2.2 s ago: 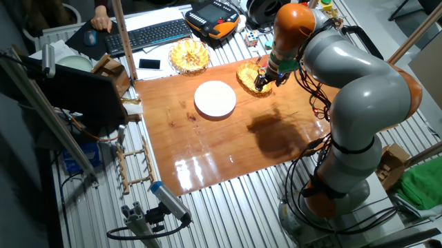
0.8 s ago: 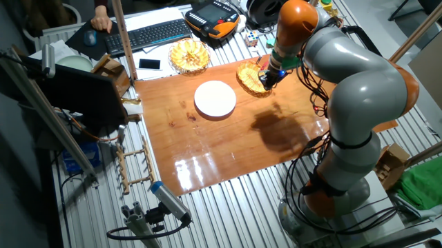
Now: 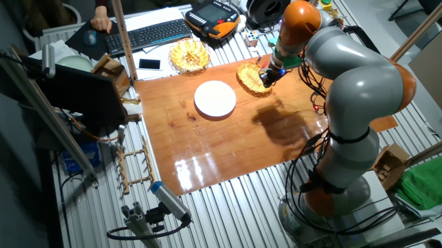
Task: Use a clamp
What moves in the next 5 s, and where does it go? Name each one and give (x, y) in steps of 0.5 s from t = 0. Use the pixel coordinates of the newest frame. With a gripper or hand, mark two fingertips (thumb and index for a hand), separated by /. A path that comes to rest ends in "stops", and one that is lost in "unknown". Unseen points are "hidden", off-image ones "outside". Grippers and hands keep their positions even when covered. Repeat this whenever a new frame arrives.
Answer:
human hand: (110, 25)/(109, 32) (110, 25)/(109, 32) (110, 25)/(109, 32) (110, 25)/(109, 32) (111, 19)/(108, 26) (112, 14)/(108, 19) outside outside outside outside outside
gripper: (265, 86)/(265, 86) (266, 83)/(266, 83) (268, 84)/(268, 83) (268, 84)/(268, 84) (268, 84)/(268, 84) (269, 83)/(269, 83) (272, 82)/(272, 82) (272, 80)/(272, 80) (272, 78)/(272, 78) (272, 77)/(275, 76) (270, 77)/(280, 74)

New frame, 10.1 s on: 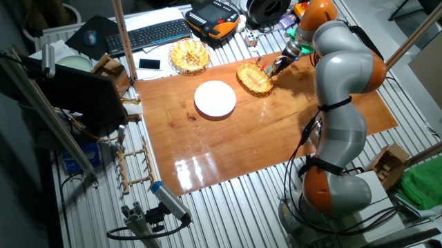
gray clothespin: (273, 74) (275, 73) (273, 74) (268, 77) (263, 80) (258, 83) (253, 85) (250, 87) (248, 88) (246, 89) (243, 91)
gripper: (271, 74)/(272, 74) (274, 73)/(275, 73) (275, 71)/(276, 71) (270, 74)/(271, 73) (264, 79)/(265, 79) (258, 82)/(259, 82) (254, 85)/(255, 85) (251, 87)/(252, 87) (251, 87)/(252, 87) (248, 88)/(249, 88) (243, 90)/(244, 90)

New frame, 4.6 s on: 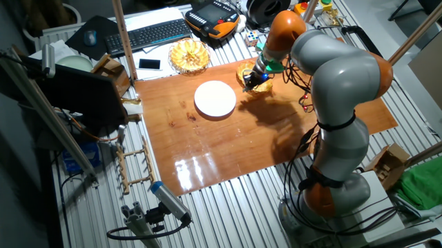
gray clothespin: (246, 90) (242, 91) (238, 93) stops
gripper: (246, 89)/(248, 89) (242, 91)/(243, 91) (239, 92)/(240, 92) (237, 93)/(239, 93) (236, 94)/(238, 94) (236, 94)/(237, 94) (236, 94)/(237, 94) (234, 94)/(239, 94) (235, 93)/(241, 93) (238, 91)/(244, 91) (247, 87)/(249, 87)

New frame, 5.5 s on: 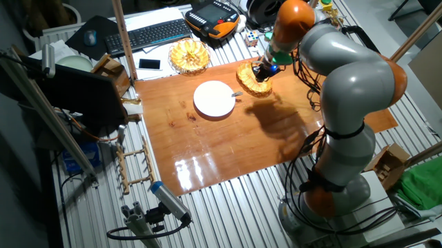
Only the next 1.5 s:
human hand: outside (161, 4)/(158, 10) (159, 13)/(159, 20) (172, 16)/(172, 24)

